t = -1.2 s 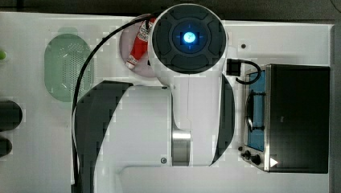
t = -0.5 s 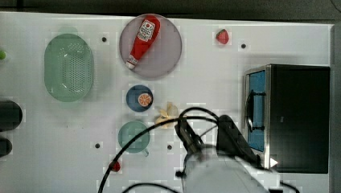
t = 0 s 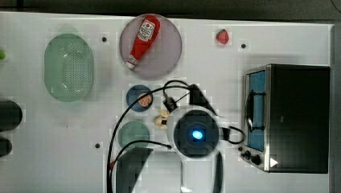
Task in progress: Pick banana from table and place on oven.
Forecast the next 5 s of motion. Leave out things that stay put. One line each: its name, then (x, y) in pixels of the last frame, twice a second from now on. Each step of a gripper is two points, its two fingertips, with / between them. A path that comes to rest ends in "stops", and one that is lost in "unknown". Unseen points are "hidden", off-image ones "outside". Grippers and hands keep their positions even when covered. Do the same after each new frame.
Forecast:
peeled toy banana: (168, 115) (168, 115) (168, 115) (168, 115) hidden hidden hidden (270, 108) hidden hidden hidden
gripper: (189, 133)/(172, 109) (181, 134)/(167, 115) (182, 121)/(168, 103) (176, 129)/(165, 114) (173, 118)/(168, 111) (172, 109)/(166, 101) (194, 101)/(185, 88) (281, 111)/(273, 98) (317, 132)/(308, 121) (320, 134)/(298, 113) (301, 110)/(275, 90)

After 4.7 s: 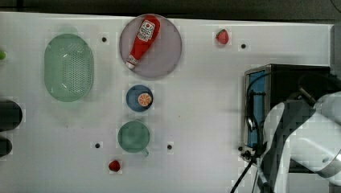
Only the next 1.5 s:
gripper: (320, 127)/(295, 106) (261, 108)/(236, 87) (196, 118)/(171, 85) (194, 139)/(172, 105)

